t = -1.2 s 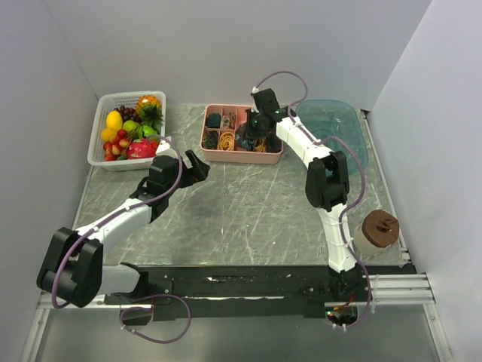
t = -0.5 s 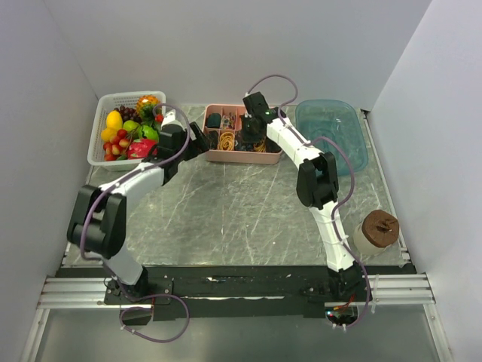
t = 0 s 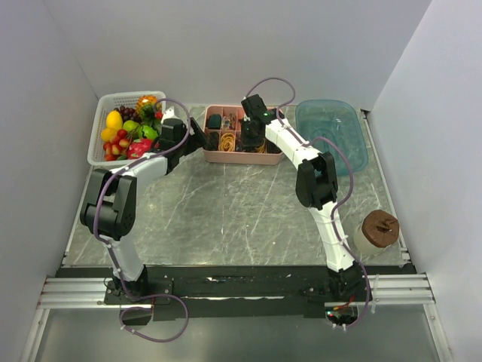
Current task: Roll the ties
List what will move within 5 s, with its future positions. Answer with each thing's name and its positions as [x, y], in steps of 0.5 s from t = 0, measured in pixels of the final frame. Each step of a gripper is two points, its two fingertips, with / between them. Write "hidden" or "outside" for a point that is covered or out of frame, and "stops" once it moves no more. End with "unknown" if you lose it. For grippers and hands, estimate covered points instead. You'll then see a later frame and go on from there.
robot's left gripper: [189, 147]/[207, 137] [188, 149]/[206, 140] [189, 148]/[206, 139] [189, 151]/[207, 142] [189, 150]/[207, 141] [185, 153]/[203, 144] [179, 154]/[198, 146] [174, 148]/[194, 140] [173, 149]/[193, 142] [173, 151]/[193, 144] [173, 156]/[193, 148]
robot's right gripper: [245, 148]/[246, 148] [244, 151]/[245, 151] [241, 152]/[245, 152] [234, 151]/[249, 149] [235, 149]/[254, 147] [242, 137]/[242, 137] [237, 138]/[237, 138] [236, 138]/[236, 138] [237, 140]/[237, 140] [236, 140]/[236, 140] [241, 129]/[241, 129]

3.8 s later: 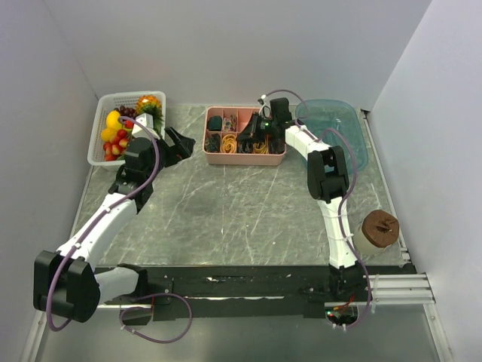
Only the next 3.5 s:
robot's left gripper: [173, 148]/[193, 140] [173, 150]/[193, 142] [173, 153]/[193, 146] [173, 156]/[193, 148] [173, 157]/[193, 149] [174, 157]/[194, 149] [171, 156]/[191, 149] [165, 162]/[186, 156]
robot's right gripper: [237, 140]/[237, 140] [236, 140]/[236, 140] [239, 134]/[239, 134] [242, 136]/[242, 136] [241, 140]/[241, 140] [244, 142]/[244, 142] [256, 114]/[256, 114] [273, 151]/[288, 151]

